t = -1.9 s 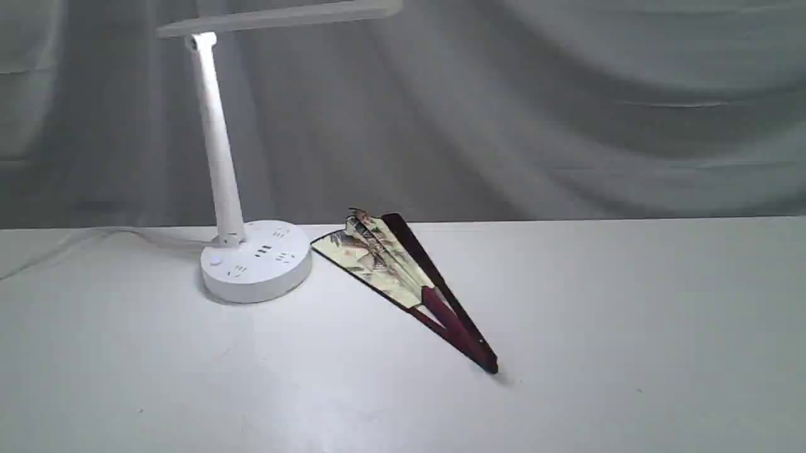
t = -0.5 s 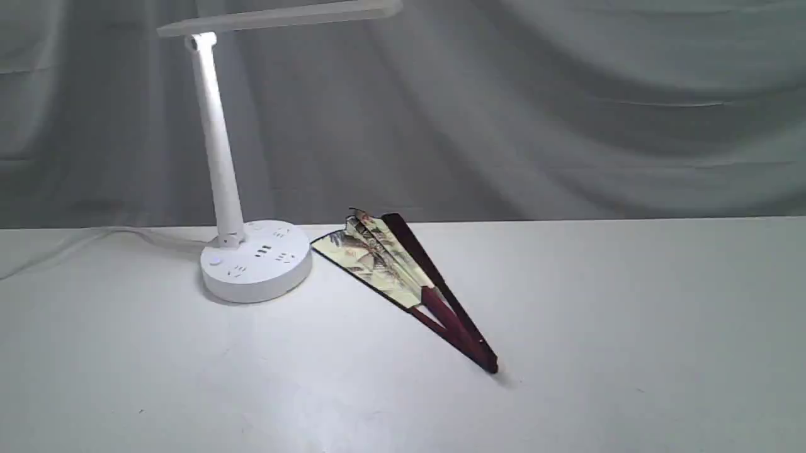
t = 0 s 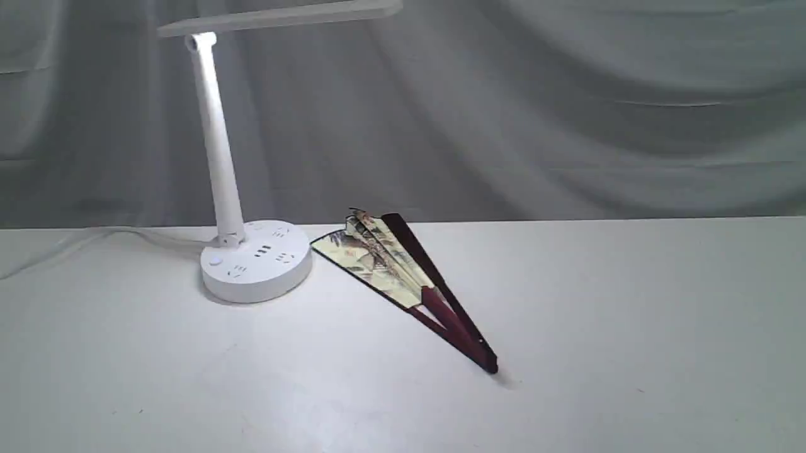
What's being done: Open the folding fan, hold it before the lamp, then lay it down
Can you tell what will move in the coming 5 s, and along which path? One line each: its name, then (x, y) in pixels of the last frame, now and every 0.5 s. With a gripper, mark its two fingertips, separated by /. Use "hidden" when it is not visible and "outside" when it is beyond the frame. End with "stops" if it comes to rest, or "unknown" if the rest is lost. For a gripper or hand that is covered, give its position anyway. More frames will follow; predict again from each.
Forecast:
robot's left gripper: outside outside outside outside outside outside (61, 389)/(92, 391) (127, 389)/(155, 390) (143, 409)/(170, 411) (180, 403)/(205, 404) (190, 413)/(214, 413)
robot's right gripper: outside outside outside outside outside (732, 331)/(772, 334) (667, 305)/(701, 311) (560, 288)/(587, 295) (503, 271)/(525, 282) (471, 268)/(489, 282) (448, 290)/(466, 303)

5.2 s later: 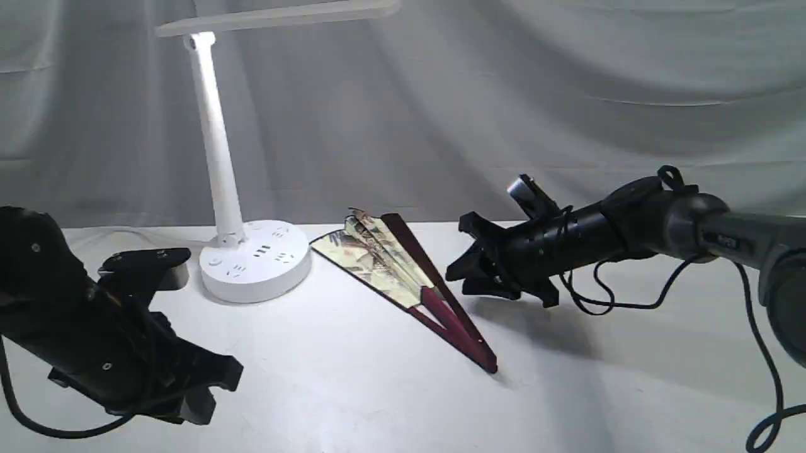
painted folding fan: (403, 278) (403, 278) (394, 279) (393, 282) (378, 240) (367, 249) (377, 278) (410, 298) (411, 278) (409, 235) (409, 235)
robot's left gripper: (190, 413)/(215, 413) (190, 411)/(215, 412) (191, 410)/(215, 411) (192, 410)/(216, 411) (194, 410)/(218, 410) (197, 418)/(221, 418) (226, 428)/(245, 430) (256, 398)/(274, 397) (262, 369)/(278, 368) (220, 273)/(232, 273) (100, 292)/(102, 291)
robot's right gripper: (443, 276)/(460, 290) (424, 274)/(439, 290) (416, 293)/(432, 307) (409, 309)/(412, 312) (409, 252)/(412, 255) (417, 261)/(420, 264) (407, 274)/(409, 278) (457, 304)/(458, 310) (460, 275)/(461, 280) (463, 225)/(464, 231) (463, 228)/(464, 234)

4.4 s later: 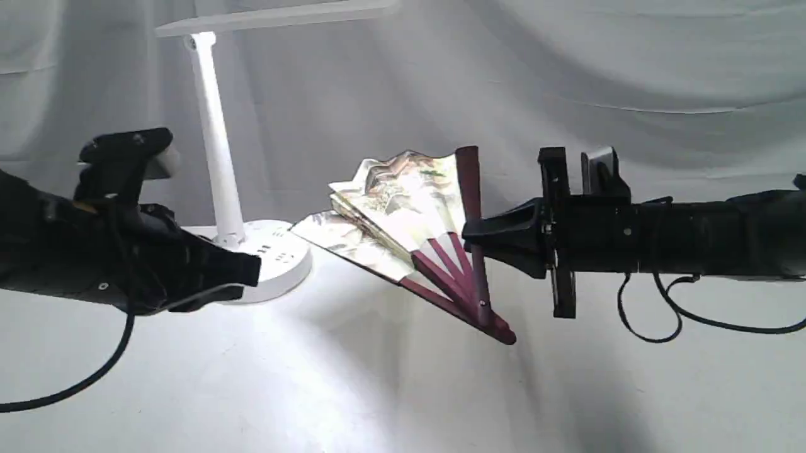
painted folding fan: (409, 235) (409, 235) (408, 234) (408, 234) (408, 235) (408, 235) (408, 236) (406, 239) (411, 245) (441, 268) (441, 275)
robot's left gripper: (234, 288)/(246, 288) (107, 276)/(111, 276) (159, 306)/(161, 306) (261, 324)/(271, 294) (322, 290)/(322, 255) (365, 264)/(362, 229) (371, 286)/(371, 249) (372, 259)/(372, 256) (377, 253)/(377, 251) (403, 263)/(403, 261) (398, 269)/(397, 267)
robot's right gripper: (462, 233)/(463, 239) (463, 228)/(464, 234) (463, 236)/(464, 242) (463, 238)/(464, 243) (463, 240)/(465, 245) (463, 240)/(465, 245) (462, 240)/(463, 246) (457, 248)/(458, 253) (454, 238)/(460, 261) (452, 245)/(459, 275) (457, 240)/(463, 266)

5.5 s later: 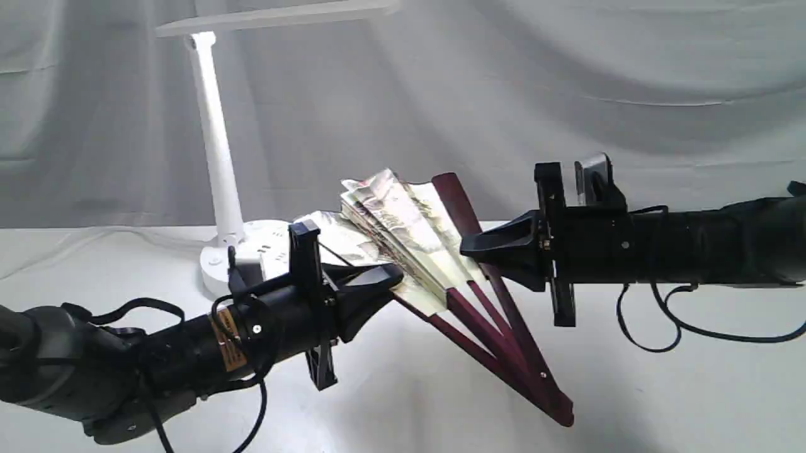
painted folding fan: (431, 273) (452, 253) (473, 232) (491, 218) (505, 213) (514, 214) (514, 206) (516, 169) (489, 156) (397, 155) (324, 179)
robot's left gripper: (405, 280)/(405, 278) (424, 269)/(424, 267) (409, 249)/(409, 248) (398, 240)/(397, 238) (393, 242)/(393, 240) (382, 240)/(381, 238) (377, 230)/(377, 229) (371, 195)/(371, 193) (328, 207)/(327, 204) (221, 213)/(220, 211) (150, 240)/(148, 237)
robot's right gripper: (460, 249)/(461, 254) (489, 237)/(490, 242) (564, 212)/(564, 218) (632, 212)/(632, 218) (675, 212)/(675, 218) (691, 242)/(691, 249) (693, 238)/(693, 245) (704, 198)/(703, 205) (686, 167)/(685, 174) (581, 163)/(580, 170) (500, 190)/(500, 197)

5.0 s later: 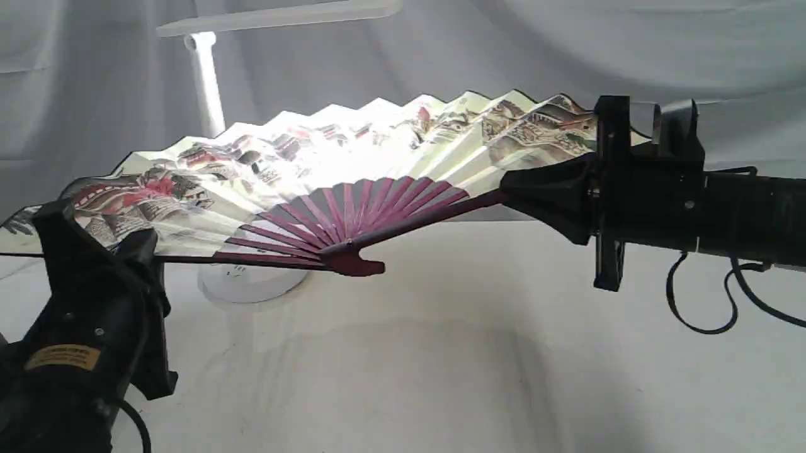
painted folding fan: (324, 179) (305, 147) (302, 124) (300, 110) (299, 110) (297, 111) (297, 111) (299, 113) (305, 133) (329, 201) (398, 251)
robot's left gripper: (150, 240)/(148, 237) (107, 197)/(104, 194) (94, 184)/(92, 180) (89, 178)/(87, 174) (87, 179)/(84, 176) (87, 179)/(84, 176) (87, 179)/(84, 176) (87, 179)/(84, 176) (97, 192)/(95, 188) (134, 250)/(132, 247) (225, 298)/(224, 294)
robot's right gripper: (500, 190)/(500, 197) (487, 154)/(488, 162) (483, 109)/(484, 117) (481, 101)/(482, 110) (480, 102)/(481, 111) (480, 102)/(481, 111) (480, 102)/(481, 111) (480, 102)/(481, 111) (480, 105)/(481, 114) (501, 197)/(502, 206) (579, 252)/(579, 260)

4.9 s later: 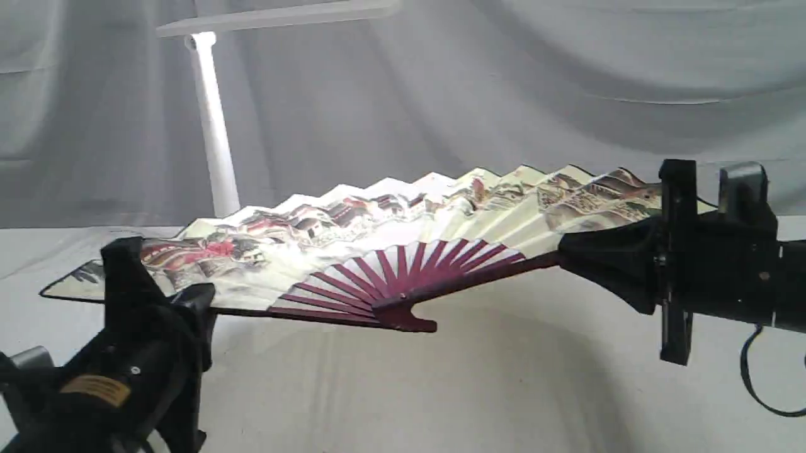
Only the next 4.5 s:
painted folding fan: (384, 247) (452, 270) (520, 292) (533, 314) (541, 318) (551, 319) (565, 322) (573, 328) stops
robot's left gripper: (199, 294)/(198, 290) (320, 297)/(320, 294) (376, 306)/(376, 304) (379, 339)/(379, 337) (402, 330)/(402, 314) (408, 350)/(408, 310) (406, 347)/(411, 292) (379, 345)/(398, 290) (358, 382)/(390, 327) (337, 447)/(366, 423)
robot's right gripper: (562, 243)/(563, 251) (666, 265)/(666, 273) (708, 299)/(708, 307) (697, 341)/(697, 349) (706, 353)/(707, 361) (712, 360)/(714, 369) (719, 344)/(737, 391) (734, 336)/(759, 391) (765, 343)/(805, 401) (698, 336)/(740, 373)

